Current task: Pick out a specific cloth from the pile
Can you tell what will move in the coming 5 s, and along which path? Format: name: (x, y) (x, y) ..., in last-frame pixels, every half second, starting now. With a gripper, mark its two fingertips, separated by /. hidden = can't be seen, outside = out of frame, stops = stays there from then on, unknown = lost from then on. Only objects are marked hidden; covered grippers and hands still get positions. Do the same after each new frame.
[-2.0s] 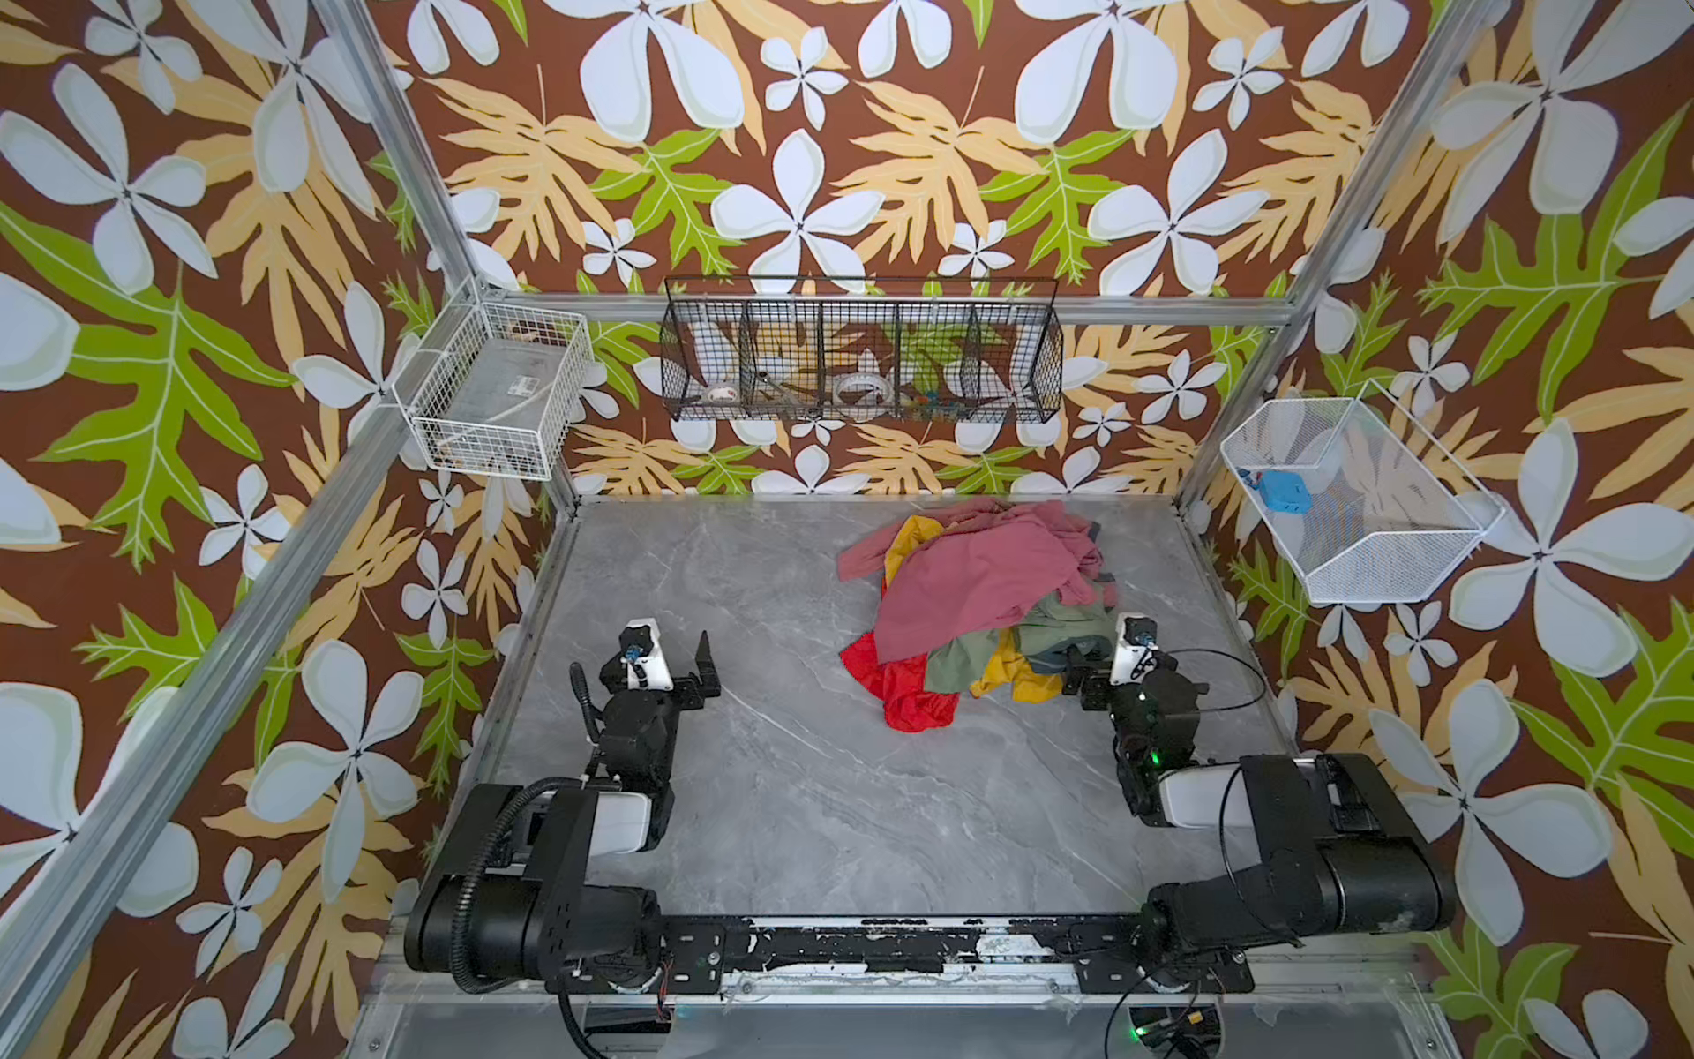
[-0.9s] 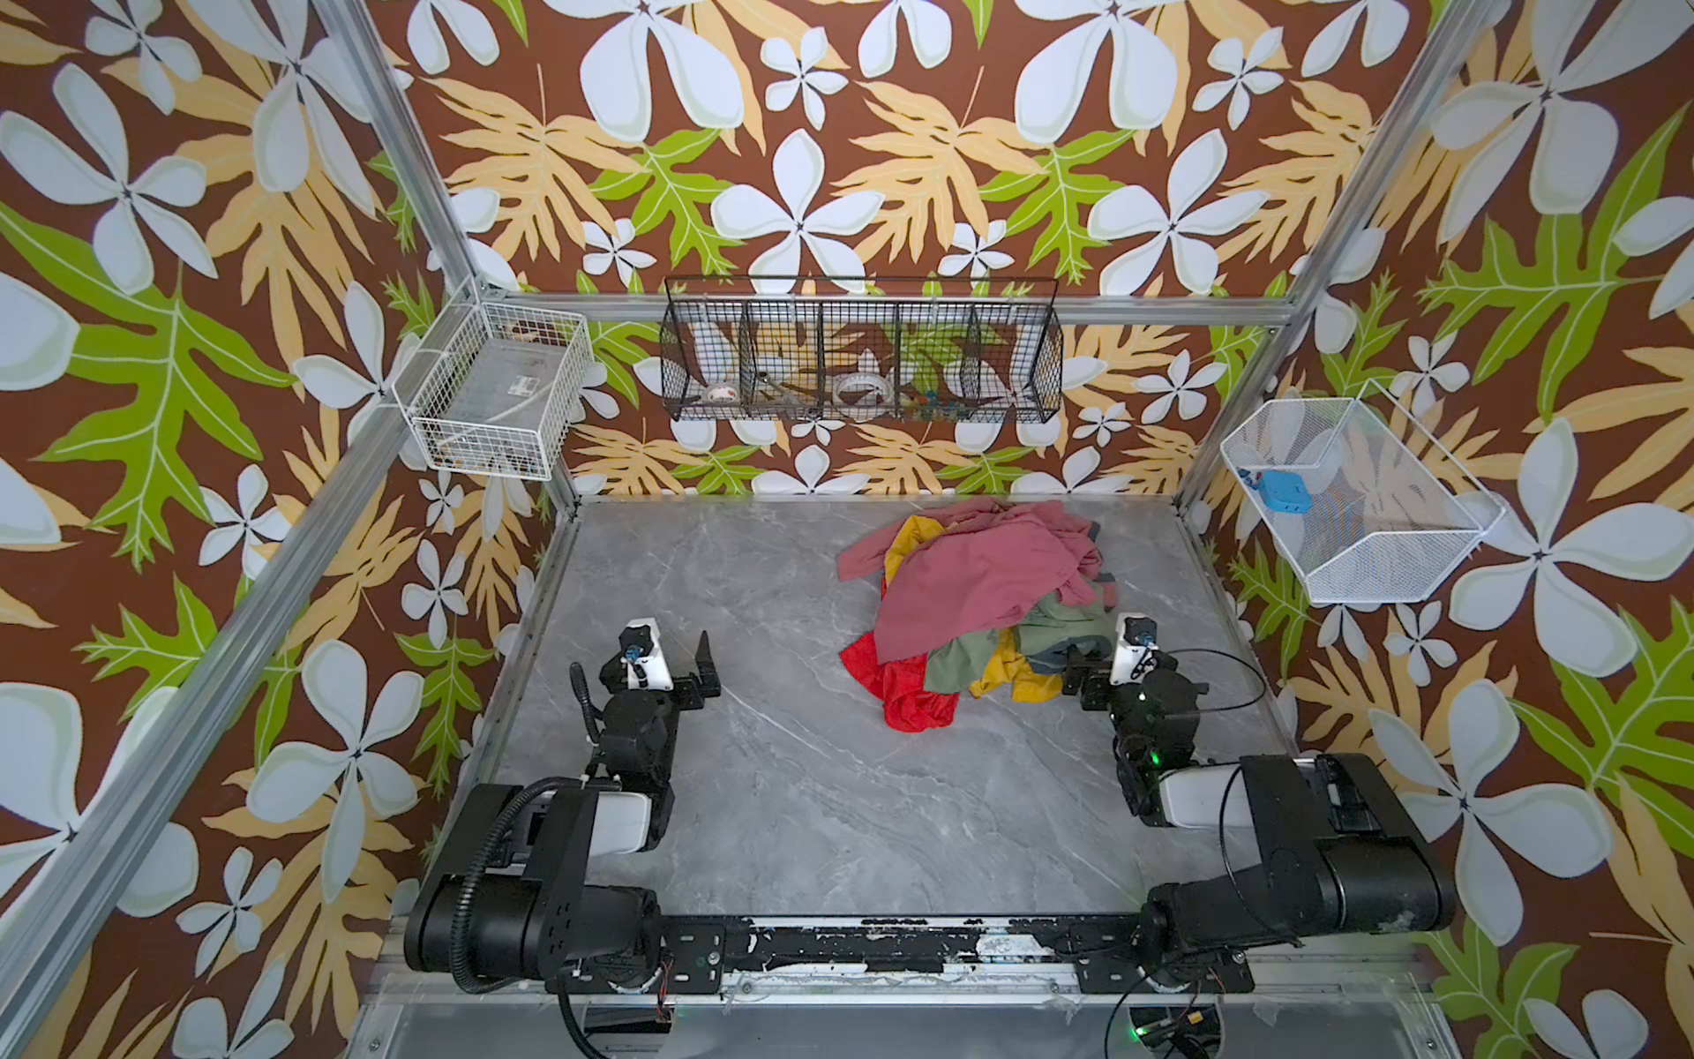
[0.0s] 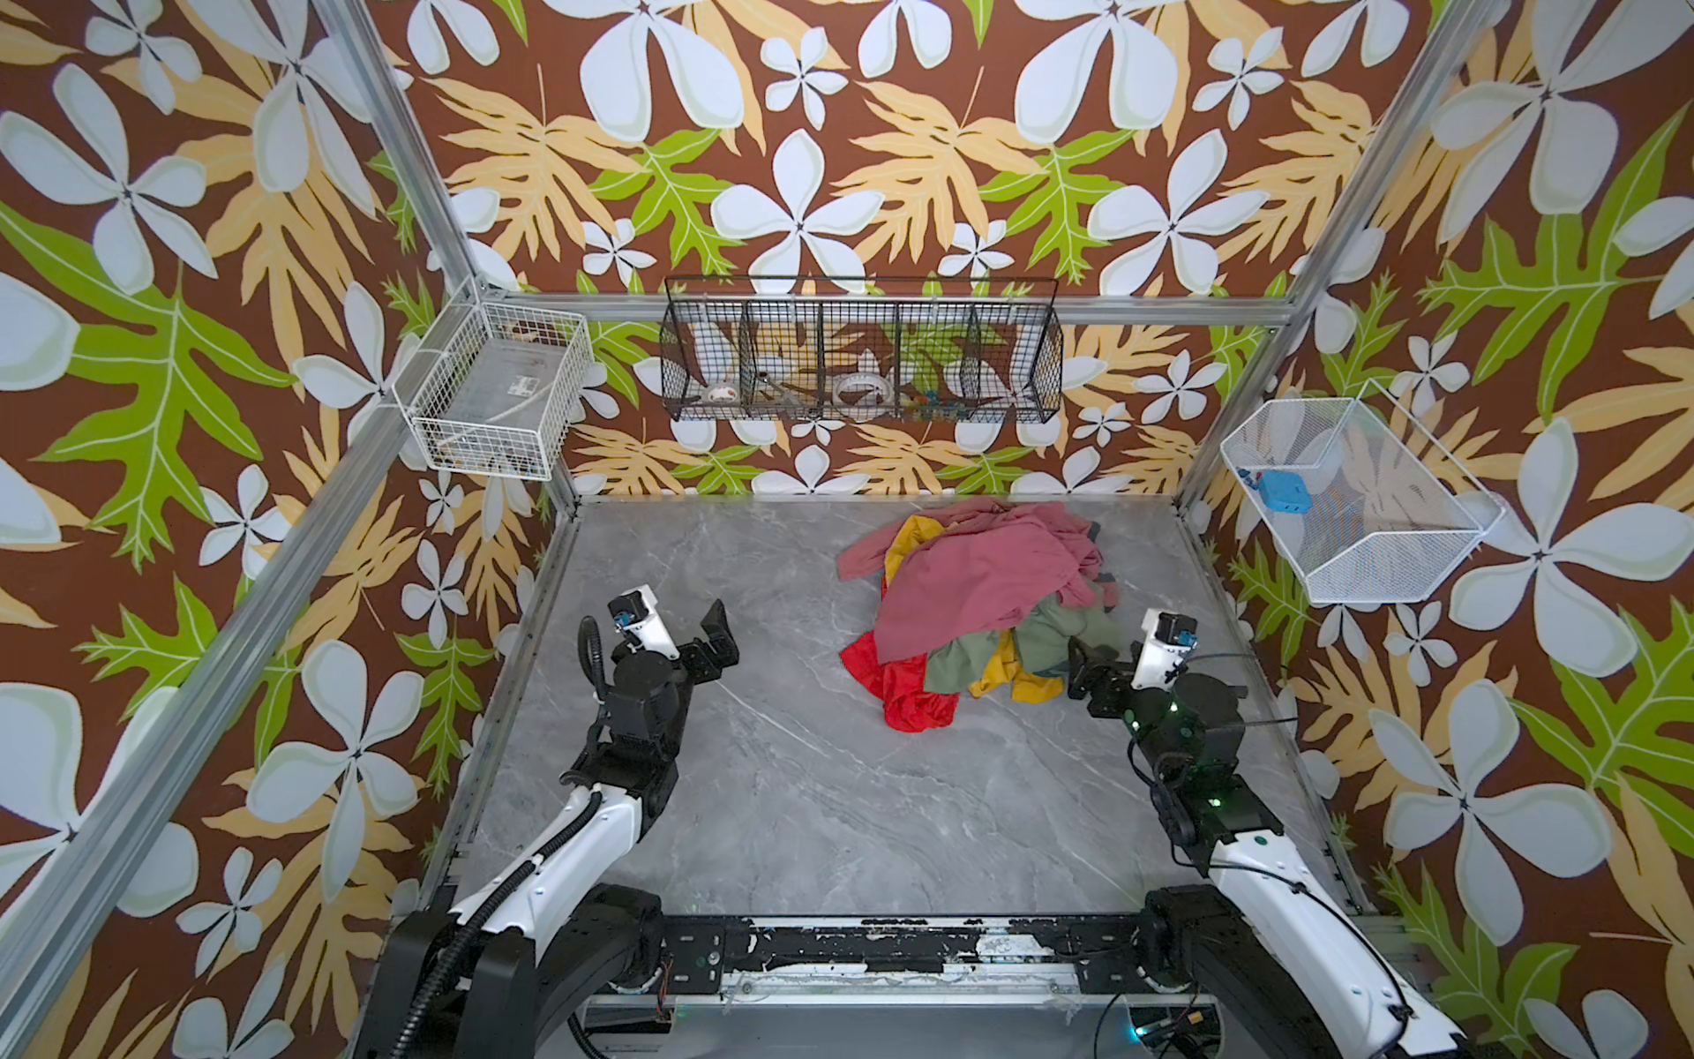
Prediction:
robot's left gripper: (655, 622)/(718, 604) (698, 634)/(761, 621) (696, 641)/(758, 628) (694, 644)/(757, 631) (695, 642)/(759, 630) (749, 625)/(813, 625) (865, 622)/(911, 642) (958, 656)/(991, 678) (976, 621)/(1004, 633) (998, 614)/(1002, 616) (995, 608)/(998, 610)
robot's right gripper: (1071, 640)/(1129, 646) (959, 708)/(1008, 695) (975, 685)/(1024, 667) (982, 683)/(1016, 659) (991, 649)/(994, 647) (998, 619)/(1000, 618) (1000, 605)/(1003, 604) (980, 602)/(983, 602) (982, 604)/(985, 604) (1004, 601)/(1017, 602) (992, 601)/(1045, 606)

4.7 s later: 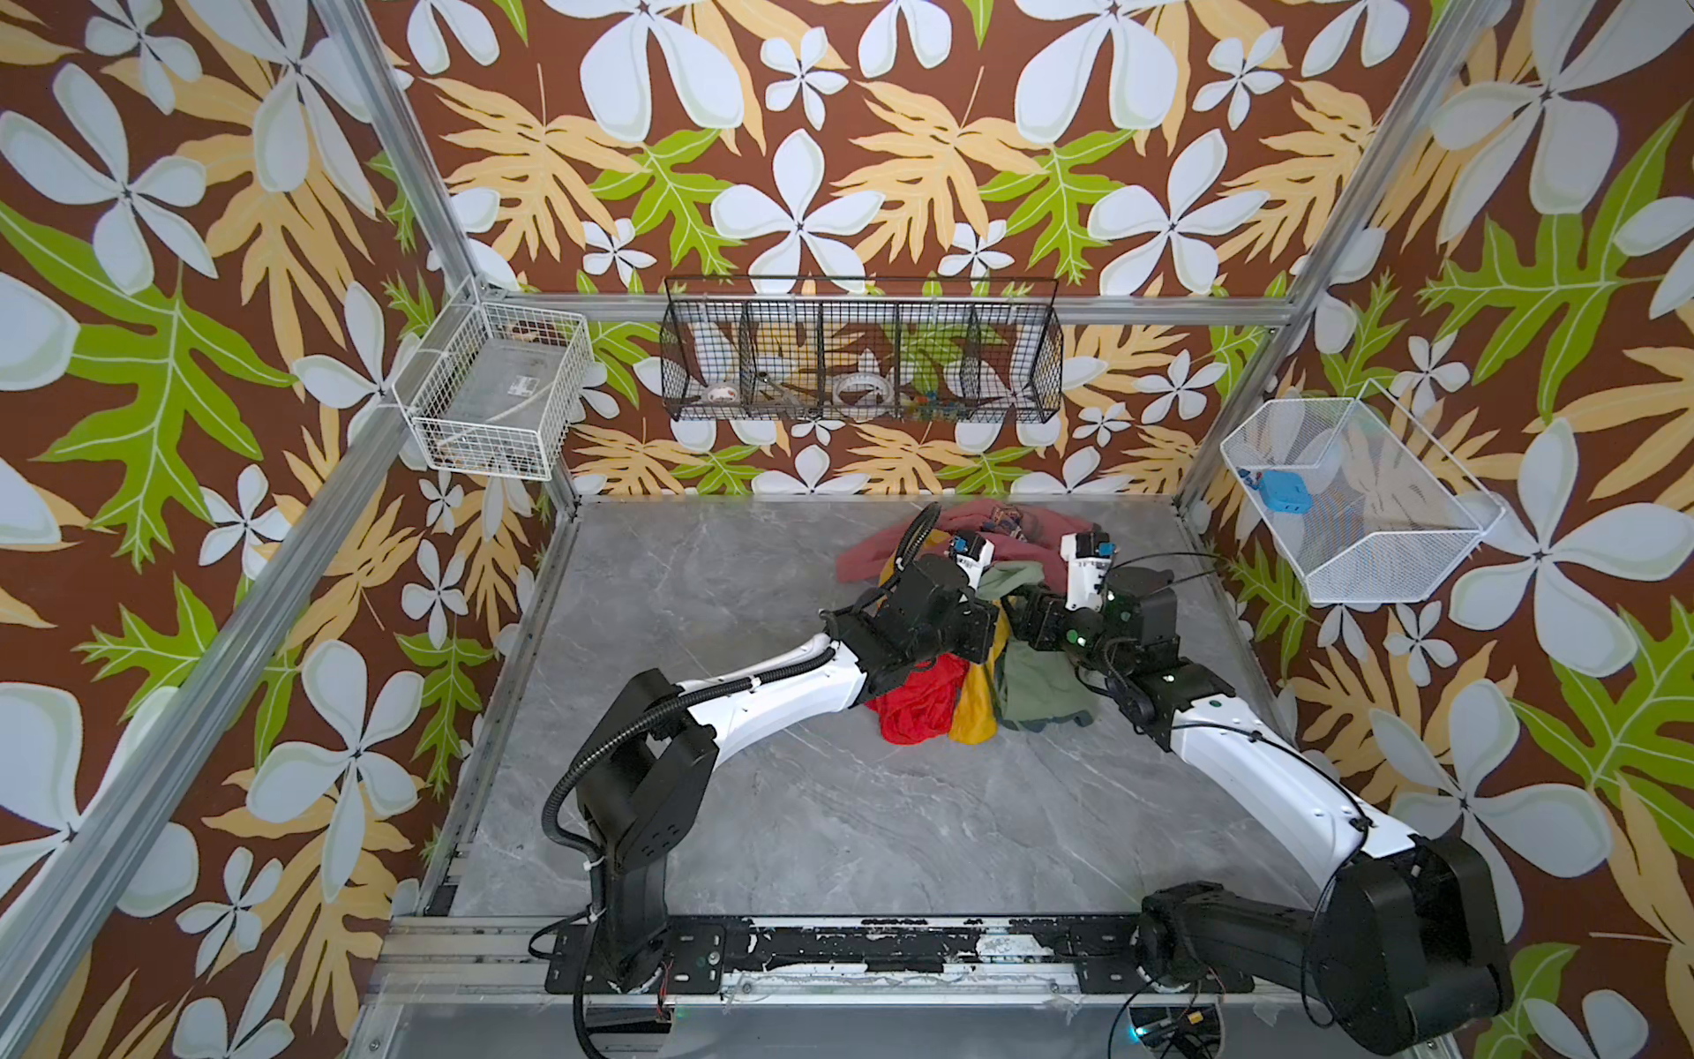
yellow cloth: (958, 627) (963, 612) (968, 597) (968, 572) (958, 540) (913, 539) (821, 571) (728, 603) (682, 631) (712, 665) (741, 674)
sage green cloth: (1035, 646) (1035, 643) (1035, 640) (1033, 639) (1028, 633) (1019, 629) (1007, 646) (995, 664) stops
robot's left gripper: (996, 610)/(1000, 612) (998, 597)/(1002, 598) (1030, 541)/(1035, 542) (1015, 527)/(1019, 529) (953, 487)/(958, 488) (895, 418)/(901, 420) (799, 357)/(806, 358) (641, 327)/(649, 327) (621, 381)/(628, 380) (760, 506)/(765, 506) (693, 638)/(697, 636)
robot's right gripper: (999, 596)/(1032, 599) (990, 605)/(1040, 610) (1018, 620)/(1065, 633) (1015, 629)/(1056, 640) (1010, 638)/(1045, 652) (1010, 645)/(1052, 655) (1014, 648)/(1057, 658) (1018, 650)/(1064, 660) stops

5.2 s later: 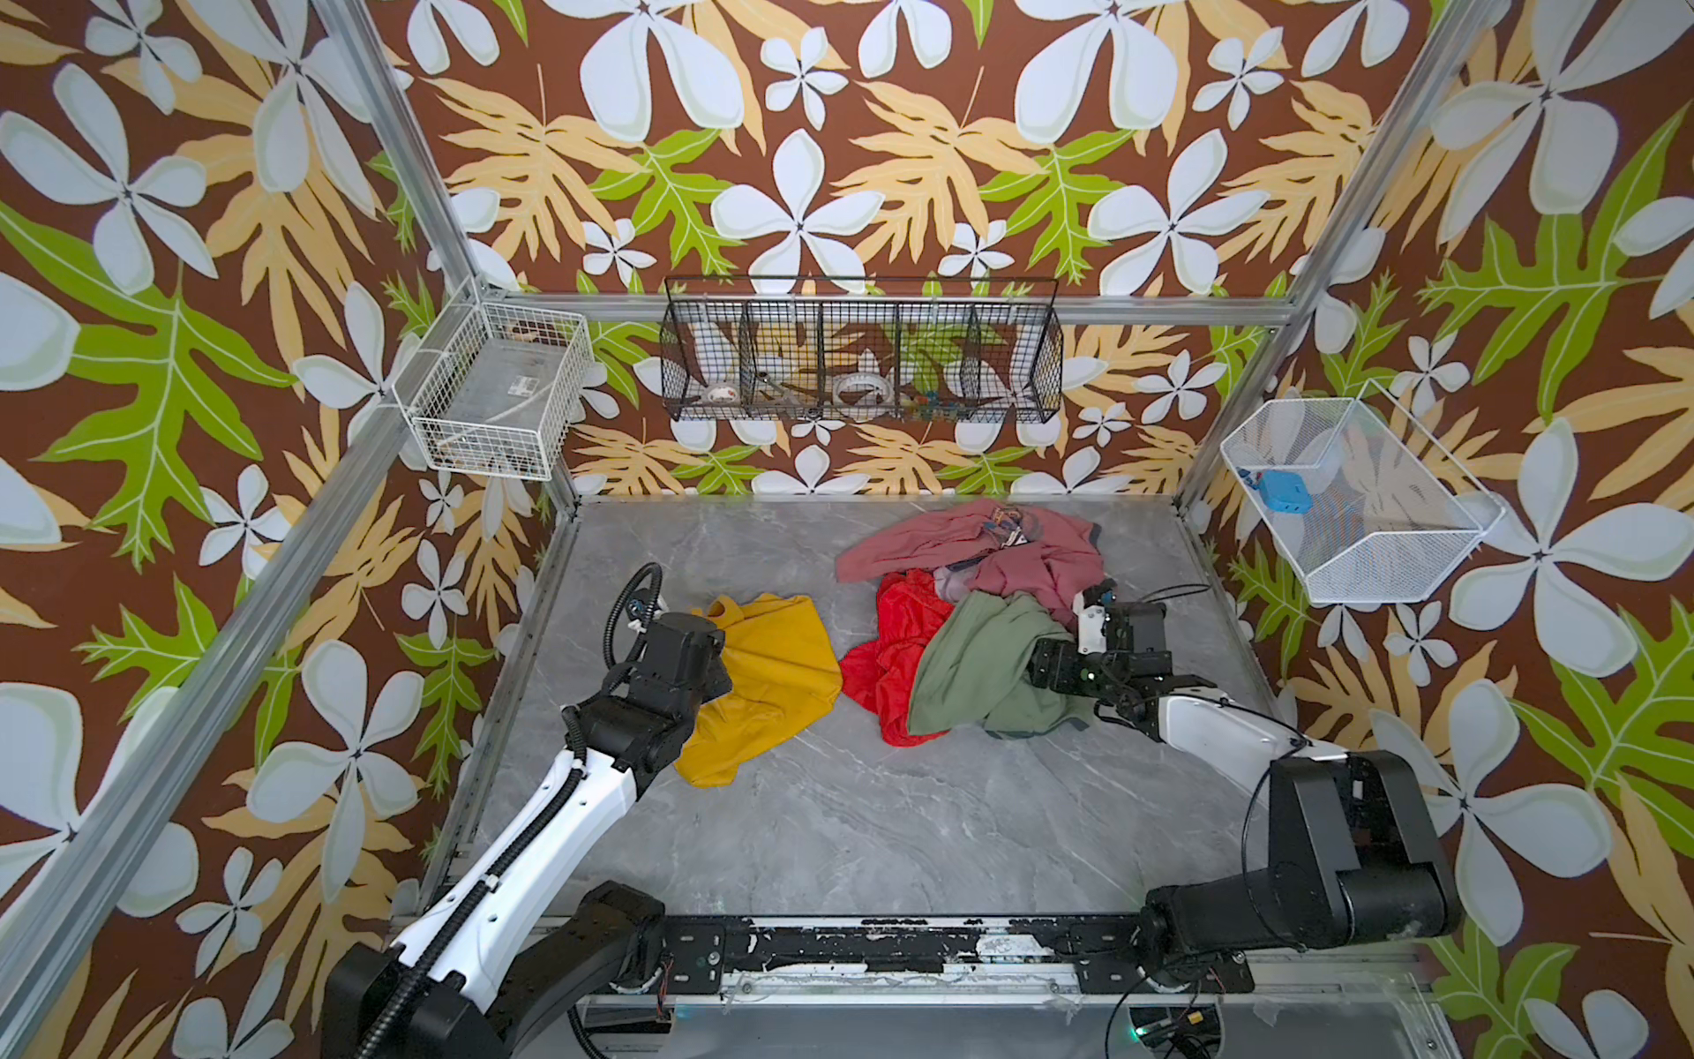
yellow cloth: (746, 683) (746, 683) (746, 683) (746, 683) (735, 681) (744, 676) (742, 673) (733, 666) (697, 631) (671, 633) (673, 654)
robot's left gripper: (692, 660)/(696, 658) (704, 726)/(718, 719) (673, 709)/(720, 684) (700, 665)/(760, 659) (752, 705)/(806, 718) (773, 710)/(802, 715) (761, 691)/(767, 691) (732, 638)/(737, 637) (668, 603)/(673, 601) (637, 591)/(643, 589) (668, 624)/(674, 622)
robot's right gripper: (1025, 656)/(1074, 664) (1036, 653)/(1093, 662) (1055, 639)/(1119, 649) (1066, 633)/(1132, 644) (1037, 645)/(1100, 650) (1033, 657)/(1094, 660) (1042, 650)/(1104, 652) (1043, 646)/(1105, 648) stops

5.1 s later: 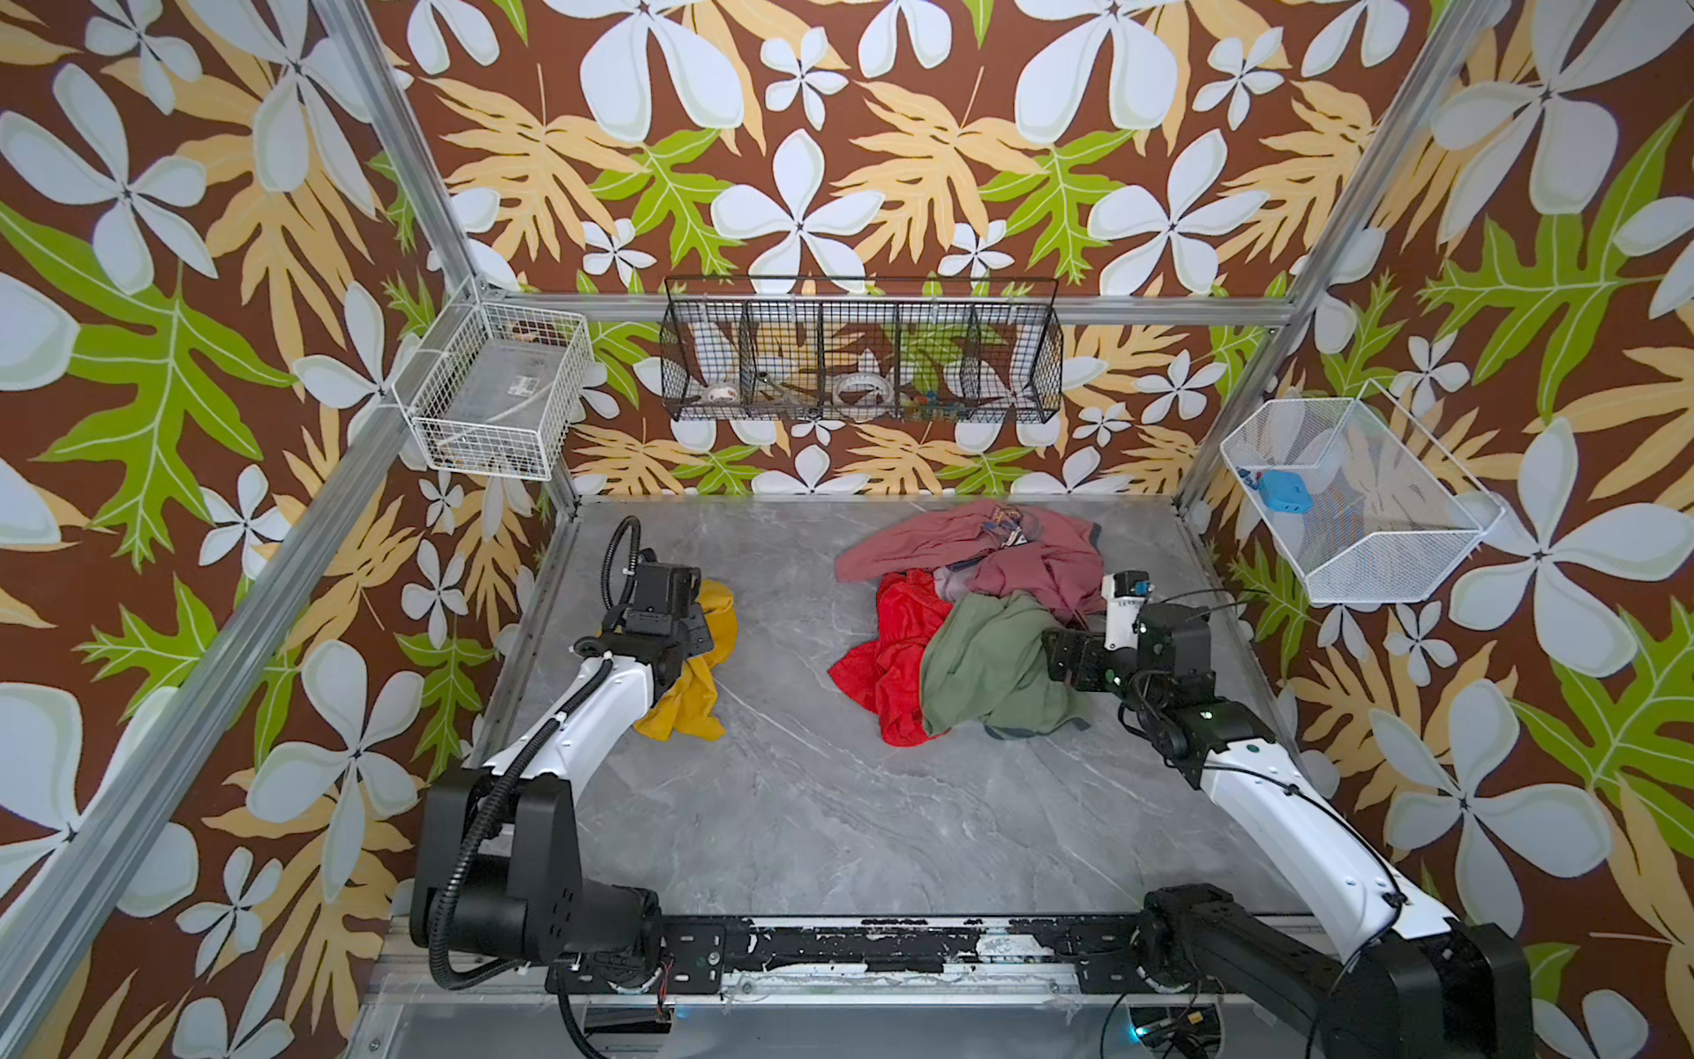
yellow cloth: (675, 657) (675, 657) (686, 659) (688, 659) (688, 658) (694, 641) (699, 609) stops
robot's left gripper: (673, 628)/(679, 626) (701, 674)/(706, 672) (709, 693)/(733, 680) (693, 688)/(735, 670) (670, 698)/(712, 682) (681, 672)/(712, 661) (687, 639)/(720, 630) (673, 624)/(736, 605) (646, 653)/(713, 634) (632, 646)/(702, 628) (618, 658)/(689, 639)
robot's right gripper: (1043, 635)/(1101, 639) (1040, 640)/(1097, 644) (1039, 638)/(1097, 642) (1040, 640)/(1099, 643) (1042, 636)/(1101, 639) (1045, 642)/(1106, 645) (1052, 653)/(1115, 655) (1068, 657)/(1136, 659) (1093, 669)/(1164, 676) (1085, 645)/(1152, 649) (1066, 643)/(1133, 642)

